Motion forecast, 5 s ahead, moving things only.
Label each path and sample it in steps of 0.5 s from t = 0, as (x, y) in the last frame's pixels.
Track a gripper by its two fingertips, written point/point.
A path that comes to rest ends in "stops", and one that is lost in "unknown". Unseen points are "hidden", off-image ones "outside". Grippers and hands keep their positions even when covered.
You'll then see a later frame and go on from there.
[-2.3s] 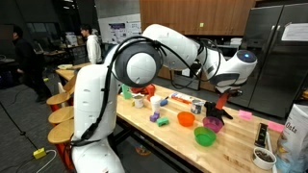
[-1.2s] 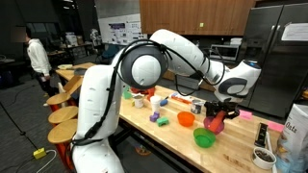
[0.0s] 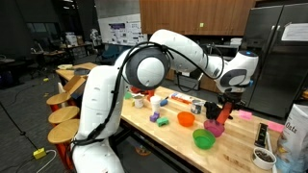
long red block: (225, 113) (222, 115) (219, 117) (216, 118) (214, 119) (214, 119) (214, 119) (215, 121) stops
gripper: (223, 109)/(230, 112) (221, 113)/(228, 115) (218, 114)/(225, 116) (215, 114)/(221, 117) (213, 115)/(219, 118) (212, 116)/(219, 119) (212, 116)/(219, 119) (210, 115)/(222, 120) (210, 114)/(224, 121) (220, 116)/(236, 122) (218, 114)/(233, 120)

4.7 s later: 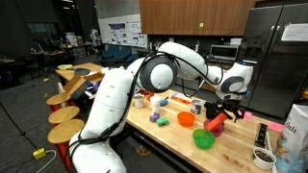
long red block: (216, 122) (216, 122) (216, 122) (219, 122) (228, 119) (239, 108) (242, 94) (235, 82) (228, 84) (222, 87) (219, 88)
gripper: (219, 115)/(235, 121) (217, 114)/(232, 120) (216, 116)/(228, 121) (219, 117)/(225, 120) (227, 113)/(234, 115) (242, 102)/(250, 103) (239, 88)/(246, 87) (232, 75)/(239, 73) (225, 71)/(232, 70) (222, 80)/(228, 79) (221, 81)/(227, 81)

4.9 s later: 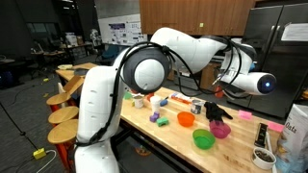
long red block: (219, 89) (220, 85) (231, 80) (237, 79) (234, 74) (227, 66) hidden hidden hidden (215, 60) (209, 62)
gripper: (221, 81)/(227, 81) (219, 77)/(225, 76) (229, 71)/(235, 70) (234, 69)/(241, 67) (234, 69)/(241, 67) (225, 60)/(231, 56) (216, 54)/(221, 51) (209, 58)/(214, 54) (203, 60)/(208, 57) (213, 56)/(217, 52) (209, 56)/(213, 53)

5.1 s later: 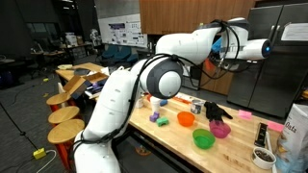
gripper: (207, 57)/(211, 53) (189, 62)/(192, 59) (179, 67)/(182, 65) (172, 70)/(175, 68) (173, 66)/(175, 64) (175, 59)/(178, 57) (175, 60)/(178, 58) (173, 64)/(176, 63) (173, 65)/(175, 65) stops

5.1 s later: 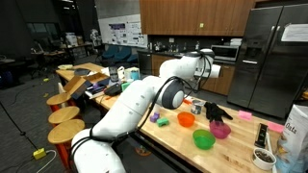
gripper: (171, 66)/(176, 66) (171, 66)/(177, 66) (172, 65)/(179, 64) (176, 60)/(182, 58) (177, 52)/(184, 47) (173, 45)/(179, 37) (165, 48)/(169, 38) (156, 53)/(159, 43) (153, 56)/(156, 46) (153, 57)/(155, 46) (151, 56)/(152, 46)

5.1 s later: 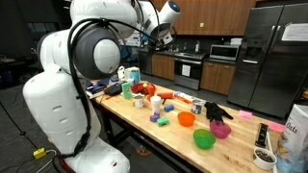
gripper: (148, 56)/(149, 46) (137, 57)/(137, 48) (130, 59)/(129, 50) (128, 57)/(127, 48) (130, 56)/(129, 48) (136, 55)/(134, 47) (129, 63)/(128, 55) (119, 69)/(119, 61) (112, 70)/(112, 62) (113, 71)/(114, 64) (109, 74)/(114, 68)

